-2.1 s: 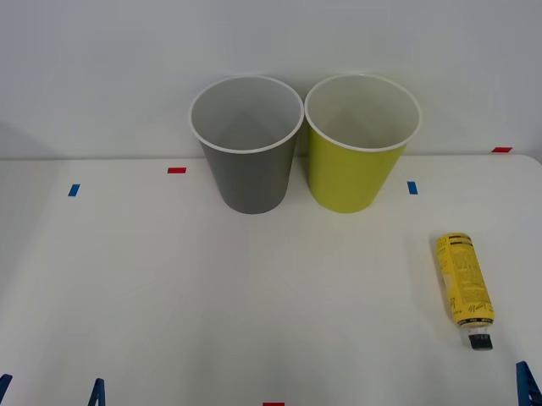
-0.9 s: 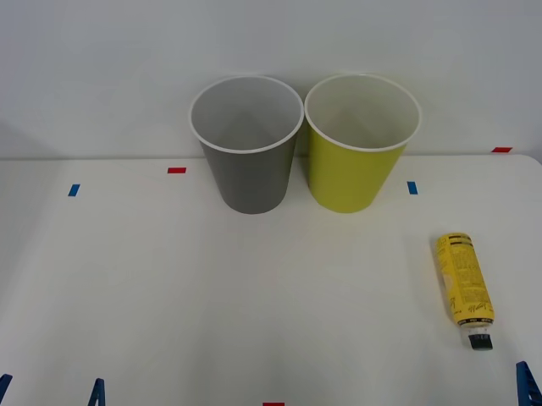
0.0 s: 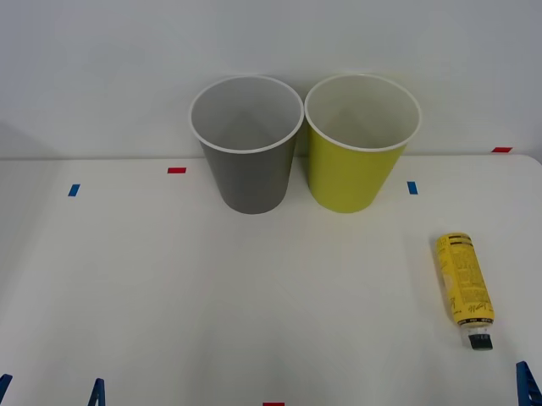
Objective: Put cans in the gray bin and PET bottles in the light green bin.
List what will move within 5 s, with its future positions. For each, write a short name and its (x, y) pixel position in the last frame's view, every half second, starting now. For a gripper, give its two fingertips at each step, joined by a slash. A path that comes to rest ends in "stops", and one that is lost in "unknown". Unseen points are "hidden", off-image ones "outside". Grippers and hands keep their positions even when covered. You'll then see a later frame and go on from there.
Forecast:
robot's right gripper: (527, 367)/outside (527, 367)/outside (527, 367)/outside (521, 368)/outside (516, 357)/outside (496, 315)/outside (491, 282)/outside (481, 274)/outside (472, 260)/(540, 269) (464, 264)/(526, 271) (454, 261)/(512, 268)

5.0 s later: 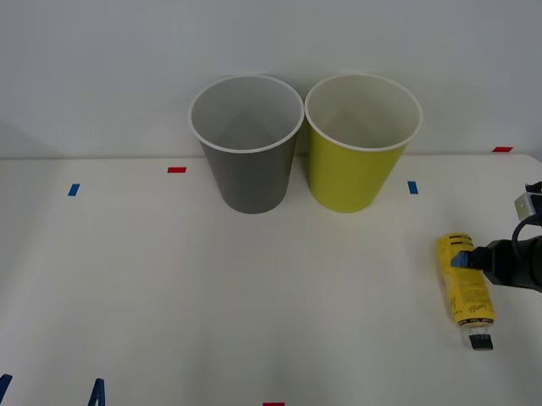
yellow-labeled PET bottle with black cap: (467, 288) (467, 288) (467, 288) (466, 288) (465, 288) (465, 279) (466, 259) (466, 240) (475, 205) (475, 173) (462, 143)
robot's right gripper: (454, 261)/(512, 268) (445, 253)/(497, 254) (444, 253)/(496, 256) (433, 253)/(482, 257) (427, 258)/(475, 261) (439, 255)/(450, 255) (440, 237)/(448, 237) (444, 206)/(453, 207) (473, 157)/(484, 159) (469, 120)/(480, 123) (471, 95)/(484, 99)

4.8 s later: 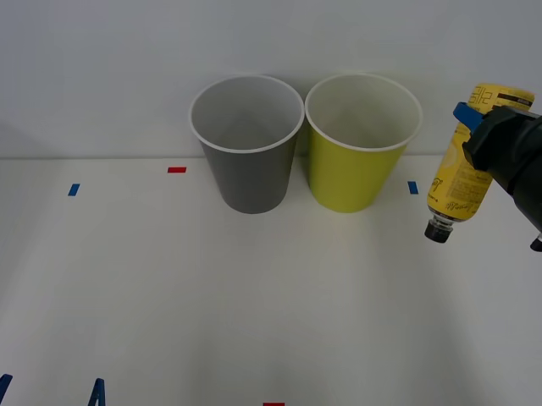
yellow-labeled PET bottle with black cap: (471, 158) (449, 117) (421, 51) (409, 39) (396, 28) (382, 32) (362, 100) (346, 138) (340, 149) (343, 151) (345, 153)
robot's right gripper: (473, 107)/(485, 110) (444, 61)/(457, 63) outside outside outside outside outside outside (389, 5)/outside (439, 55)/(520, 50) (454, 117)/(533, 115)

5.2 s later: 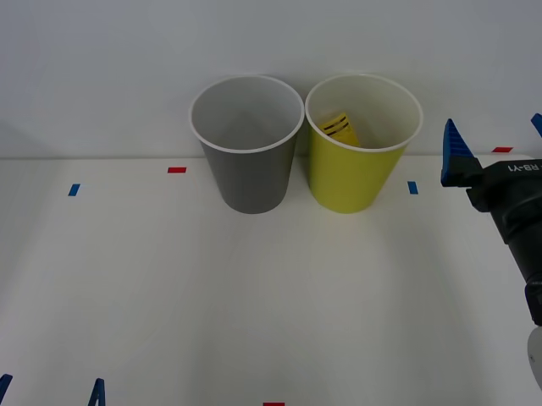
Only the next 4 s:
robot's right gripper: (453, 123)/(533, 118) (457, 144)/(536, 140) (456, 168)/(532, 162) (476, 231)/outside (491, 294)/outside (510, 339)/outside (516, 355)/outside stops

